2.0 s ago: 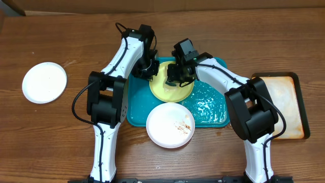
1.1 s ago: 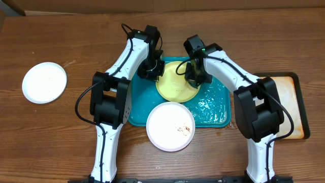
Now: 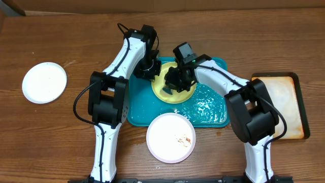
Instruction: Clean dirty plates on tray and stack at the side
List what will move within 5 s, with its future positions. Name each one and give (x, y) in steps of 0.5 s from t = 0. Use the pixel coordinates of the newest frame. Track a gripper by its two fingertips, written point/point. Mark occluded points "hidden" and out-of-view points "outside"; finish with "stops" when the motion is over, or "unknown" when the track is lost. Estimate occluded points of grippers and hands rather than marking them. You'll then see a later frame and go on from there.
yellow plate: (174, 82) (177, 80) (176, 80) (175, 82) (173, 84) (178, 84) (176, 84) (170, 79) (163, 73) (157, 66) (159, 54)
yellow-green sponge: (168, 88) (186, 83) (191, 73) (183, 65) (175, 79) (188, 80) (205, 68) (219, 64) (232, 61) (247, 61) (268, 68)
robot's left gripper: (153, 81)/(154, 81) (155, 80)/(155, 80) (159, 81)/(159, 81) (154, 81)/(154, 81) (152, 82)/(152, 82) (157, 82)/(157, 82) (155, 83)/(155, 83) (158, 79)/(158, 79) (142, 63)/(142, 63) (145, 57)/(145, 57) (149, 45)/(149, 45)
robot's right gripper: (168, 87)/(168, 87) (186, 89)/(186, 89) (201, 81)/(201, 81) (184, 63)/(184, 63) (175, 78)/(175, 78) (197, 80)/(197, 80) (209, 66)/(209, 66) (217, 55)/(217, 55) (239, 54)/(239, 54) (253, 58)/(253, 58) (274, 66)/(274, 66)

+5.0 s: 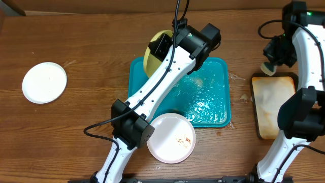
yellow plate: (159, 54) (163, 53) (166, 52) (168, 51) (168, 52) (169, 53) (167, 54) (146, 56) (87, 50) (60, 65) (83, 81)
robot's left gripper: (149, 45)/(149, 45) (155, 41)/(155, 41) (161, 42)/(161, 42) (163, 40)/(163, 40) (163, 41)/(163, 41) (163, 42)/(163, 42) (162, 44)/(162, 44) (128, 40)/(128, 40) (56, 50)/(57, 50) (39, 88)/(39, 88) (26, 103)/(26, 101)
robot's right gripper: (274, 66)/(274, 66) (273, 66)/(273, 66) (271, 67)/(271, 67) (270, 66)/(270, 67) (270, 67)/(270, 67) (270, 66)/(270, 67) (269, 66)/(269, 66) (269, 66)/(269, 66) (269, 69)/(269, 69) stops

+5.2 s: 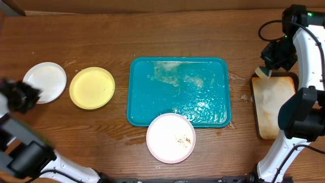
yellow plate: (92, 88) (92, 88) (92, 88) (95, 87) (101, 81) (56, 92) (37, 95) (37, 87) (39, 83) (43, 86) (49, 83)
robot's left gripper: (43, 95)/(45, 90) (80, 85)/(92, 75) (65, 103)/(77, 94) (81, 103)/(81, 103) (85, 79)/(86, 79) (40, 102)/(40, 102) (36, 117)/(36, 117) (29, 104)/(29, 103) (25, 104)/(25, 103) (34, 105)/(34, 105) (38, 104)/(45, 90)

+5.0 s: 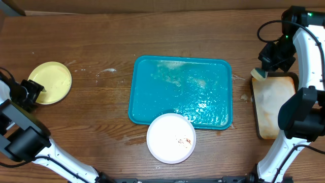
pinkish-white plate: (171, 138) (171, 138) (171, 138) (171, 138) (171, 138) (171, 138) (172, 136) (177, 112) (163, 89) (167, 95) (171, 98)
yellow-green sponge: (259, 74) (259, 72) (259, 73) (259, 73) (259, 74) (259, 74) (259, 74) (259, 74) (261, 75) (267, 86) (263, 102)
robot's left gripper: (38, 105)/(46, 91) (52, 68)/(62, 59) (148, 80)/(160, 84) (151, 106)/(161, 110) (150, 96)/(162, 102) (150, 115)/(163, 121) (159, 122)/(160, 122) (155, 108)/(156, 108) (141, 91)/(141, 91) (145, 95)/(145, 95) (149, 97)/(149, 97)
robot's right gripper: (263, 72)/(263, 72) (263, 70)/(263, 70) (263, 70)/(263, 70) (263, 71)/(263, 71) (263, 71)/(263, 71) (263, 71)/(263, 71) (263, 72)/(263, 72) (263, 71)/(263, 71) (266, 71)/(266, 71) (268, 89)/(268, 89) (268, 104)/(268, 104)

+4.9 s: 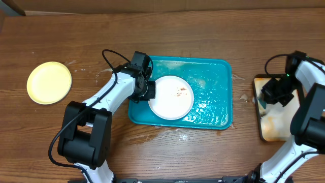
pinkish-white plate: (171, 98) (171, 98) (171, 98) (172, 99) (172, 98) (173, 98) (174, 97) (175, 97) (176, 96) stops
yellow-green sponge: (263, 102) (266, 101) (270, 99) (274, 98) (269, 79) (265, 60) (203, 66) (177, 84) (178, 89) (187, 93) (189, 91)
robot's left gripper: (149, 97)/(149, 97) (150, 97)/(150, 97) (150, 97)/(150, 97) (150, 98)/(150, 98) (151, 98)/(151, 98) (152, 96)/(152, 96) (153, 96)/(153, 96) (155, 95)/(155, 95) (155, 96)/(156, 96) (156, 99)/(156, 99) (157, 101)/(157, 101)
robot's right gripper: (266, 103)/(266, 103) (265, 101)/(265, 101) (277, 97)/(277, 97) (279, 100)/(279, 100) (290, 85)/(290, 85) (264, 62)/(264, 62) (195, 69)/(195, 69) (171, 84)/(171, 84) (174, 96)/(174, 96) (176, 98)/(176, 98) (197, 91)/(197, 91)

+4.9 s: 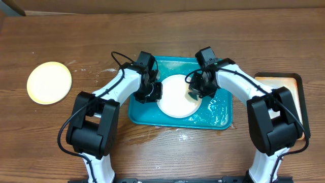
pinkish-white plate: (179, 96) (177, 102) (177, 102) (177, 102) (177, 99) (176, 99) (175, 99) (175, 99) (176, 98) (177, 98) (165, 85)
yellow-green sponge: (192, 94) (176, 79) (166, 102) (184, 105) (196, 96) (192, 78) (183, 94) (174, 109) (186, 93) (199, 78) (220, 76)
robot's left gripper: (157, 101)/(157, 101) (155, 102)/(156, 102) (156, 102)/(156, 102) (155, 102)/(156, 102) (155, 102)/(155, 102) (154, 102)/(154, 102) (154, 101)/(154, 101) (154, 101)/(154, 101) (155, 101)/(156, 101) (155, 102)/(155, 102) (141, 89)/(141, 89)
robot's right gripper: (197, 91)/(197, 91) (177, 77)/(177, 77) (166, 100)/(166, 100) (186, 102)/(186, 102) (200, 92)/(200, 92) (192, 75)/(192, 75) (167, 101)/(167, 101) (176, 106)/(176, 106) (199, 98)/(199, 98) (211, 71)/(211, 71) (223, 71)/(223, 71)

